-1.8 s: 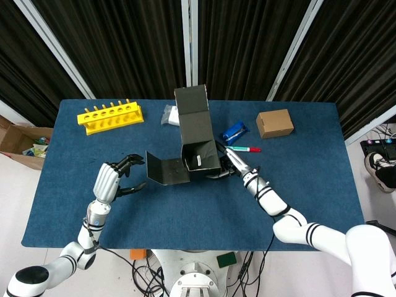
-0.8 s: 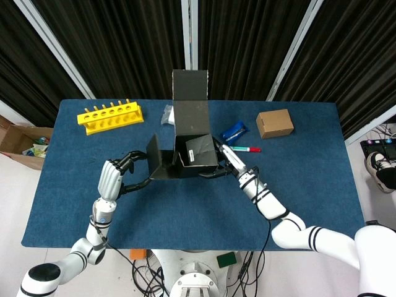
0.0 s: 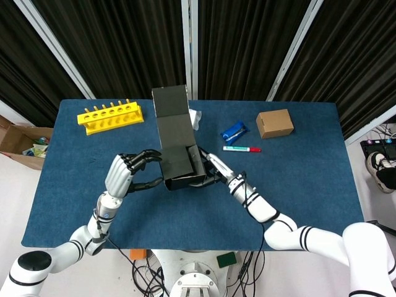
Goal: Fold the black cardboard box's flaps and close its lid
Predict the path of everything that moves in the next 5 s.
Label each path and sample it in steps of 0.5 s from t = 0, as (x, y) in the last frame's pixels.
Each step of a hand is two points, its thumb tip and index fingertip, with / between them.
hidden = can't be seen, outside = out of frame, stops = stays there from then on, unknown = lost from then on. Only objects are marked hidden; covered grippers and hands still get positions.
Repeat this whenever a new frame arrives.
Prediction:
black cardboard box: (177, 139) (174, 140) (171, 142) (176, 144) (180, 147) (182, 153) (184, 154) (184, 154) (181, 154) (179, 155) (174, 158)
left robot hand: (163, 179)/(162, 158) (165, 184)/(168, 163) (166, 186)/(169, 164) (166, 190)/(171, 168) (166, 195)/(174, 172) (169, 199)/(178, 177) (169, 201)/(179, 179) (169, 199)/(180, 179) (169, 196)/(182, 180) (171, 195)/(184, 181) (172, 193)/(182, 181)
right robot hand: (189, 185)/(198, 147) (188, 186)/(196, 148) (187, 185)/(191, 147) (191, 184)/(195, 149) (196, 184)/(198, 151) (201, 189)/(200, 156) (207, 193)/(203, 158) (211, 193)/(204, 158) (216, 192)/(205, 157) stops

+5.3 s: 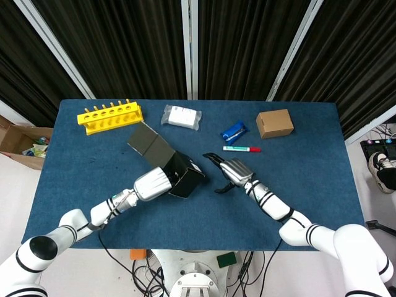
black cardboard box: (167, 160) (163, 159) (183, 158) (185, 157) (185, 158) (186, 158) (185, 159) (184, 159) (185, 157) (188, 158) (190, 158)
left robot hand: (171, 191)/(179, 179) (168, 192)/(176, 180) (170, 194)/(179, 183) (159, 192)/(171, 176) (147, 190)/(156, 170) (141, 189)/(147, 167) (145, 191)/(149, 161) (155, 194)/(157, 154) (166, 198)/(170, 158) (167, 201)/(171, 163) (172, 199)/(173, 162)
right robot hand: (215, 191)/(203, 155) (217, 192)/(205, 156) (220, 194)/(208, 157) (216, 196)/(209, 158) (201, 197)/(203, 160) (194, 193)/(202, 158) (202, 188)/(205, 152) (212, 185)/(208, 144) (214, 178)/(212, 137) stops

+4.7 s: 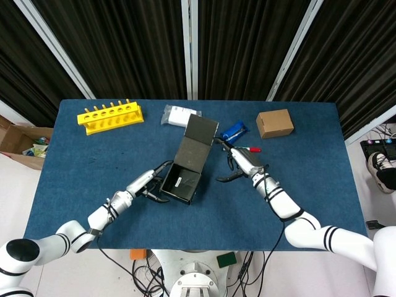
black cardboard box: (190, 159) (190, 158) (173, 149) (171, 149) (178, 151) (180, 152) (183, 153) (185, 155) (185, 156) (184, 153) (181, 150)
left robot hand: (170, 200)/(173, 162) (173, 197)/(173, 161) (164, 190)/(159, 157) (161, 191)/(155, 159) (166, 193)/(162, 160) (167, 194)/(164, 159) (167, 194)/(166, 159) (168, 195)/(168, 160) (168, 196)/(168, 161) (168, 194)/(166, 159) (168, 191)/(164, 158)
right robot hand: (216, 179)/(214, 139) (217, 179)/(215, 138) (232, 177)/(228, 138) (227, 181)/(214, 153) (212, 186)/(193, 163) (206, 190)/(187, 171) (203, 194)/(186, 177) (200, 195)/(186, 180) (198, 193)/(186, 181) (204, 194)/(185, 174) (214, 191)/(194, 159)

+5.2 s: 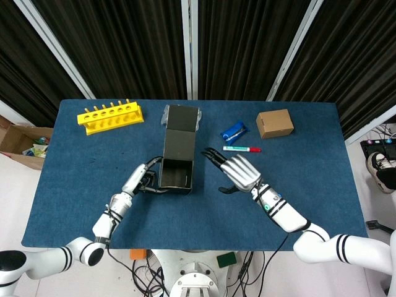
black cardboard box: (179, 149) (176, 144) (179, 146) (191, 168) (186, 183) (174, 186) (172, 186) (173, 186) (177, 178) (179, 174) (179, 179)
left robot hand: (169, 190)/(163, 158) (167, 189)/(159, 155) (169, 195)/(161, 157) (177, 203)/(174, 165) (170, 195)/(172, 160) (157, 196)/(166, 159) (150, 201)/(154, 161) (140, 202)/(136, 163) (141, 203)/(137, 163) (142, 201)/(139, 160) (103, 196)/(97, 156)
right robot hand: (218, 189)/(201, 152) (226, 181)/(220, 142) (213, 160)/(209, 129) (203, 150)/(184, 118) (183, 175)/(172, 136) (178, 178)/(174, 140) (176, 185)/(168, 148) (173, 195)/(161, 161) (181, 193)/(167, 168) (181, 188)/(172, 171) (237, 178)/(229, 154)

